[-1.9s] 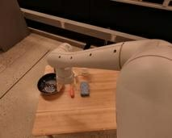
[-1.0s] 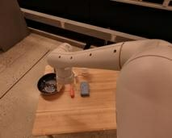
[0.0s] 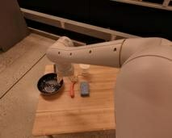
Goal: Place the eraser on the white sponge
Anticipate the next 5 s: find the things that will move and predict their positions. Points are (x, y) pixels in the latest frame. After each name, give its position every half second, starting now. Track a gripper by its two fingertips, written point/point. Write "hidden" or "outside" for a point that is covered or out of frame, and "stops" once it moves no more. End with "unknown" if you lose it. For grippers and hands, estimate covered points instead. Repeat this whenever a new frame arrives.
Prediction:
robot's right gripper: (60, 81)/(76, 78) (54, 71)/(69, 66) (53, 70)/(68, 64) (57, 63)/(71, 57) (52, 60)/(63, 54) (50, 61)/(61, 56) (51, 63)/(61, 58) (49, 67)/(59, 61) (50, 70)/(60, 64) (51, 72)/(61, 66) (52, 73)/(62, 68)

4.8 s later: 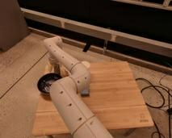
dark rectangular eraser: (57, 69) (57, 70) (57, 71) (57, 71) (57, 71) (56, 69) (55, 66) (53, 61) (53, 61) (51, 62) (50, 62)
robot's right gripper: (51, 73)/(61, 67) (52, 74)/(63, 69) (53, 76)/(63, 71) (53, 74)/(63, 69) (53, 75)/(63, 71) (57, 73)/(59, 72) (55, 67)/(56, 67) (55, 64)/(56, 63) (55, 64)/(56, 64) (53, 65)/(54, 65) (52, 65)/(53, 64)

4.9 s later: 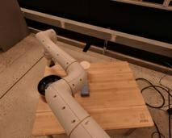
dark rectangular eraser: (50, 62) (49, 62) (47, 62) (42, 62) (34, 62) (27, 62) (23, 64) (27, 66) (22, 68) (14, 71) (9, 73)
robot's right gripper: (52, 65)/(53, 64) (52, 64)/(53, 64) (50, 65)/(50, 65) (44, 65)/(45, 65) (37, 65)/(37, 65) (29, 65)/(30, 64) (28, 66)/(28, 65) (32, 69)/(33, 68) (27, 71)/(27, 70) (15, 72)/(15, 72) (13, 74)/(13, 73)

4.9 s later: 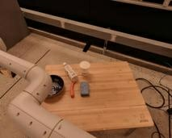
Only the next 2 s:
dark rectangular eraser: (8, 73) (14, 72) (20, 71) (23, 69) (21, 72)
robot's right gripper: (13, 74)/(14, 73) (19, 73)/(19, 72) (28, 71)/(28, 71) (28, 70)/(28, 69) (26, 74)/(26, 74)

